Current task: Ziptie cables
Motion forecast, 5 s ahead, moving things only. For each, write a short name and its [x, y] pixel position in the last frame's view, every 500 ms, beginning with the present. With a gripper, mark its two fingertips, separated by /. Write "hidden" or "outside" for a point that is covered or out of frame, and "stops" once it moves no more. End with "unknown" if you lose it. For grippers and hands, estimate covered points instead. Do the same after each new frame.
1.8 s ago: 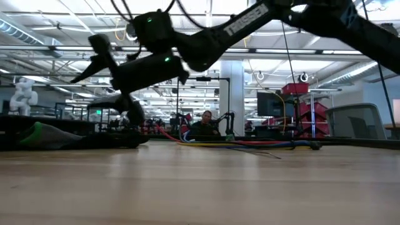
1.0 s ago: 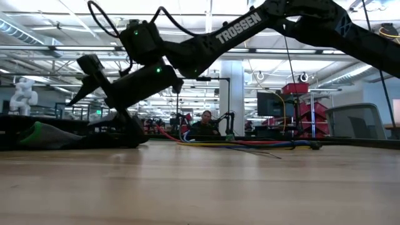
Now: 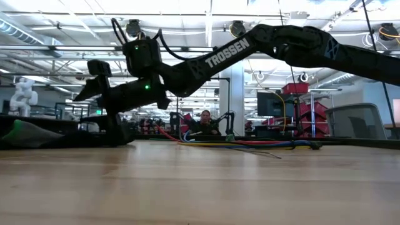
black slotted cable duct: [42, 132] [38, 132] stops
grey and black work glove with green cuff: [62, 137] [56, 137] [50, 137] [50, 137] [50, 137] [50, 137] [50, 137] [50, 137] [50, 137] [51, 137] [58, 134]
robot's left gripper: outside [108, 4]/outside [102, 47]/[105, 42] [70, 108]/[77, 109] [73, 105]/[80, 108] [86, 109]/[88, 113] [89, 102]/[94, 102] [49, 61]/[57, 56] outside outside outside
robot's right gripper: [77, 106]/[81, 122] [69, 52]/[71, 59] [206, 47]/[211, 46] [241, 15]/[245, 16] [242, 27]/[246, 28] [243, 35]/[246, 35] [242, 34]/[245, 35] [245, 35]/[247, 36] [239, 33]/[242, 34] [236, 29]/[239, 32] [236, 26]/[239, 29]

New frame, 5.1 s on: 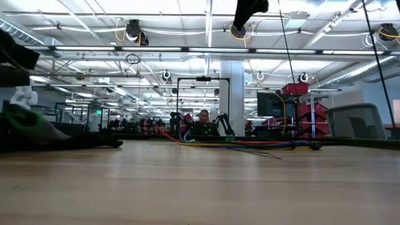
black slotted cable duct: [38, 133] [50, 134] [170, 142] [170, 142] [170, 142] [181, 141] [154, 106] [137, 94] [143, 113] [150, 131] [155, 138]
grey and black work glove with green cuff: [59, 133] [82, 133] hidden hidden hidden hidden [160, 141] hidden hidden hidden hidden
robot's left gripper: outside outside [127, 104]/[127, 104] outside outside stops
robot's right gripper: [236, 26]/[240, 29] [240, 26]/[243, 30] [239, 24]/[242, 27] [193, 61]/[200, 69] [142, 99]/[162, 108] [152, 146]/[170, 143] [140, 112]/[140, 112] [174, 96]/[174, 96] [166, 127]/[166, 127] [173, 176]/[173, 176] [173, 164]/[173, 164]

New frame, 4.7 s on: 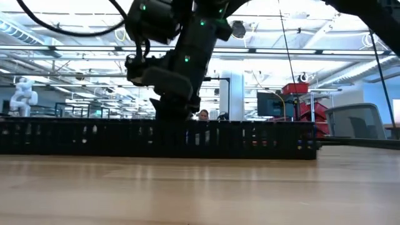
robot's right gripper: [168, 169]/[168, 169] [175, 163]/[175, 163] [164, 157]/[165, 156] [155, 151]/[158, 149] [157, 121]/[161, 121] [219, 59]/[218, 61] [291, 80]/[288, 81] [315, 131]/[305, 127] [305, 142]/[296, 138] [309, 155]/[303, 152] [309, 153]/[309, 153]

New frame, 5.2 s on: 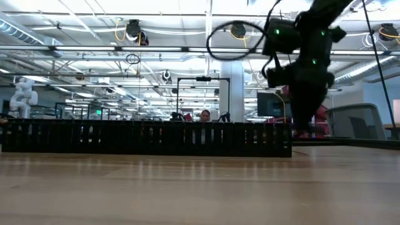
multicoloured cable bundle: [245, 134] [230, 100] [216, 86] [209, 79] [205, 76] [202, 74] [198, 71] [195, 68] [197, 65] [203, 64] [209, 63]
robot's left gripper: outside outside [190, 60]/[189, 59] [199, 74]/[197, 71] [205, 74]/[203, 74] [203, 72]/[202, 73] [208, 72]/[207, 74] [204, 75]/[204, 75] [195, 80]/[196, 82] [202, 76]/[205, 76] [205, 74]/[213, 75]
robot's right gripper: [299, 134]/[299, 134] [274, 89]/[274, 89] [261, 74]/[261, 74] [246, 65]/[246, 66] [243, 63]/[243, 64] [239, 60]/[240, 61] [233, 54]/[233, 55] [226, 43]/[226, 43] [230, 40]/[230, 40] [230, 29]/[230, 29] [227, 22]/[227, 23]

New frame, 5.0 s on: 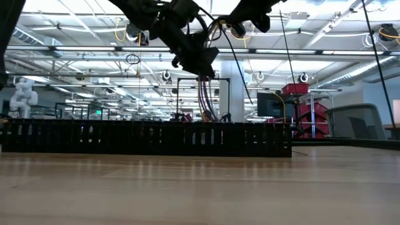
multicoloured cable bundle: [209, 63] [200, 47] [191, 29] [180, 13] [166, 10] [151, 11] [137, 12] [132, 24] [141, 53] [151, 81] [157, 100]
robot's left gripper: [205, 74]/[213, 75] [187, 64]/[196, 67] [168, 44]/[176, 49] [159, 34]/[167, 38] [146, 28]/[155, 33] [130, 21]/[141, 23] [115, 18]/[125, 18] [108, 31]/[118, 31] [88, 67]/[95, 72] [62, 85]/[69, 93] [58, 102]/[65, 109]
robot's right gripper: [227, 22]/[227, 23] [225, 14]/[225, 15] [227, 17]/[227, 18] [225, 4]/[225, 5] outside outside outside [211, 18]/[211, 19] [220, 42]/[220, 43] [221, 85]/[221, 85] [245, 110]/[245, 110]

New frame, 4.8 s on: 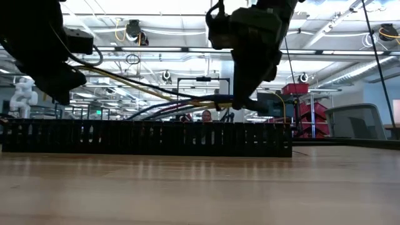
multicoloured cable bundle: [156, 99] [157, 103] [159, 107] [163, 114] [172, 124] stops
robot's left gripper: [60, 95]/[66, 102] [50, 105]/[57, 112] [43, 105]/[49, 113] [23, 107]/[21, 117] outside [31, 45]/[24, 43] [125, 54]/[121, 51] [105, 42]/[104, 38] [108, 23]/[108, 17] [110, 26]/[111, 21] [110, 27]/[111, 23]
robot's right gripper: [235, 106]/[235, 106] [251, 112]/[252, 112] [277, 117]/[276, 117] [280, 118]/[279, 116] [289, 118]/[287, 114] [259, 80]/[265, 78] [213, 50]/[219, 61] [153, 85]/[164, 99] [145, 102]/[156, 118] [161, 117]/[172, 127] [164, 78]/[171, 90]

